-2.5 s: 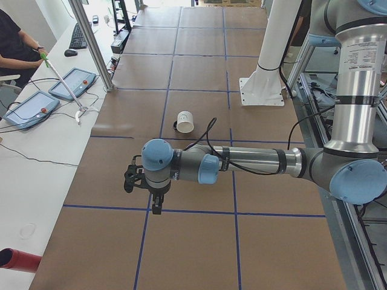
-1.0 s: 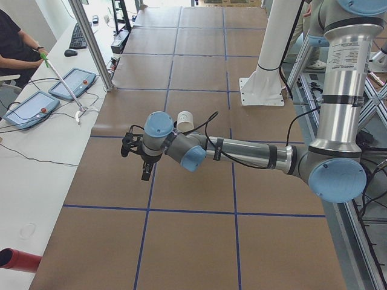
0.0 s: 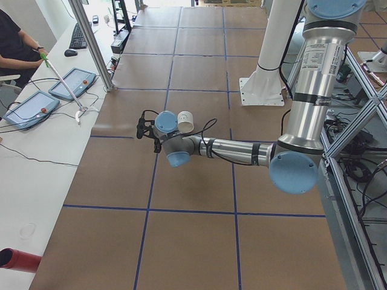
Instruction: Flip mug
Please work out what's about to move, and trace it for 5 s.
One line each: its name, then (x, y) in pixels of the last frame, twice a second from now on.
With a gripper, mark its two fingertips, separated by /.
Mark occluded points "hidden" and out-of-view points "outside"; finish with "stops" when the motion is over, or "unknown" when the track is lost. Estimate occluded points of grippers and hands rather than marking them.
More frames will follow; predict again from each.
white mug with black handle: (184, 122) (184, 122) (184, 122) (184, 122) (184, 122) (184, 122) (184, 122) (184, 122) (185, 117) (188, 103) (186, 90)
black robot gripper: (157, 152)/(160, 144) (168, 141)/(169, 132) (179, 131)/(178, 120) (180, 127)/(180, 116) (182, 123)/(181, 111) (183, 120)/(182, 108) (183, 118)/(182, 109) (184, 117)/(183, 111) (184, 111)/(184, 107) (186, 97)/(185, 94) (185, 85)/(184, 82)

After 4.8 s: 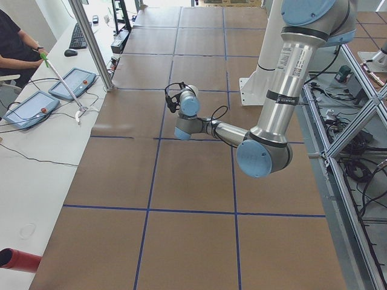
white mug with black handle: (189, 95) (183, 85) (179, 78) (180, 78) (181, 78) (182, 79) (183, 80) (184, 82) (186, 84) stops
black robot gripper: (187, 90)/(186, 87) (182, 79)/(182, 77) (179, 72)/(180, 70) (181, 72)/(181, 70) (182, 72)/(183, 70) (183, 72)/(184, 71) (184, 74)/(185, 72) (185, 76)/(186, 74) (186, 77)/(187, 75) (188, 78)/(188, 76) (186, 76)/(188, 72)

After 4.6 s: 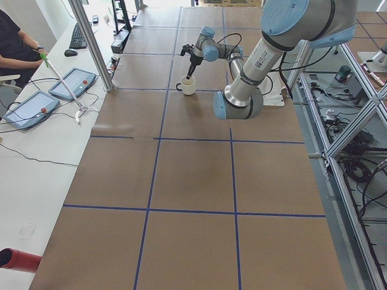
black robot gripper: (188, 79)/(189, 76) (186, 74)/(187, 71) (183, 71)/(185, 67) (171, 77)/(174, 72) (158, 87)/(162, 81) (145, 121)/(149, 113) (151, 166)/(156, 158) (152, 197)/(157, 188) (152, 209)/(156, 199) (158, 214)/(162, 204) (163, 218)/(165, 208)

